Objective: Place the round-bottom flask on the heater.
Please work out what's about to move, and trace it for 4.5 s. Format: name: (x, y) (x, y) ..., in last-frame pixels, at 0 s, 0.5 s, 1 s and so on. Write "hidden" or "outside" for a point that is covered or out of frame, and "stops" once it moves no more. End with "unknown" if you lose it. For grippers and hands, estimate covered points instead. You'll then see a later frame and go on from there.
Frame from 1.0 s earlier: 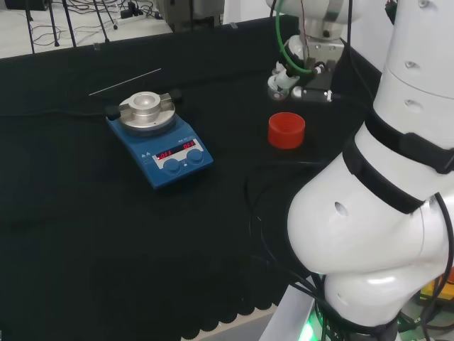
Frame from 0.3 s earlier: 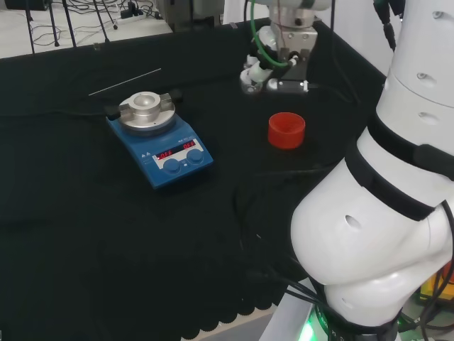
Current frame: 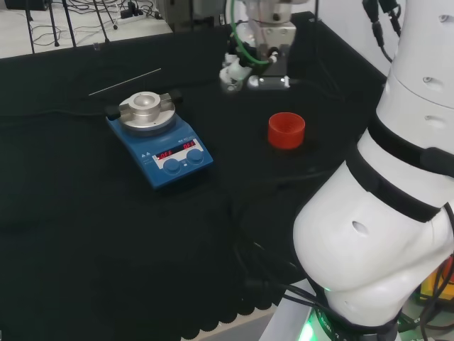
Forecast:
round-bottom glass flask: (232, 79) (194, 66) (168, 65) (157, 73) (149, 80) (146, 84) (145, 88) (145, 91) stops
robot's hand: (235, 72) (197, 59) (170, 58) (158, 66) (151, 71) (147, 76) (146, 80) (147, 82) (149, 85) (150, 86)

